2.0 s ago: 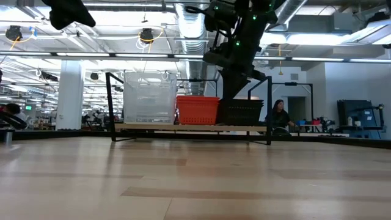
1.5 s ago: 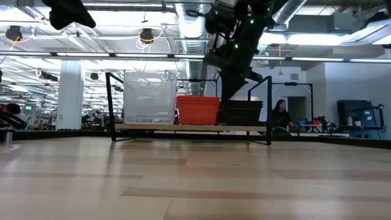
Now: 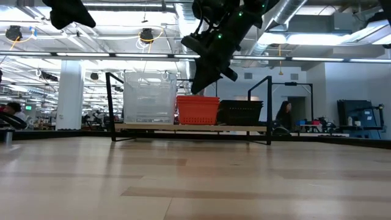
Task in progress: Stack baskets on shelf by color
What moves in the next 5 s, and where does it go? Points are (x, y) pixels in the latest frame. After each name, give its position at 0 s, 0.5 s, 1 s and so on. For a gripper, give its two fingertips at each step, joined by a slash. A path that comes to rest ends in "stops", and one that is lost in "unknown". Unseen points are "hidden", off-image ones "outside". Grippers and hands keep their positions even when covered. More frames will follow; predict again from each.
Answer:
robot's left gripper: (94, 27)/(94, 27) (95, 27)/(95, 27) (95, 28)/(95, 28) (94, 28)/(94, 28) (93, 28)/(93, 28) (92, 28)/(92, 28) (93, 39)/(93, 39) (94, 36)/(94, 36) (114, 36)/(114, 36) (101, 36)/(101, 36) (98, 34)/(98, 34)
robot's right gripper: (190, 90)/(190, 90) (191, 100)/(191, 100) (184, 82)/(184, 82) (185, 77)/(185, 77) (175, 82)/(175, 82) (180, 47)/(180, 47) outside outside (220, 1)/(220, 1) (270, 14)/(270, 14) (285, 36)/(285, 36)

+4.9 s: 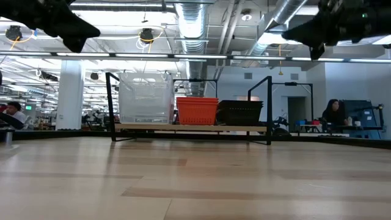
robot's left gripper: (99, 35)/(99, 35) (103, 58)/(103, 58) (106, 74)/(106, 74) stops
robot's right gripper: (284, 32)/(284, 32) (284, 40)/(284, 40) (273, 63)/(273, 63) (277, 66)/(277, 66) (276, 60)/(276, 60) (278, 55)/(278, 56) (282, 76)/(281, 77) (299, 76)/(299, 77) (307, 59)/(307, 60) stops

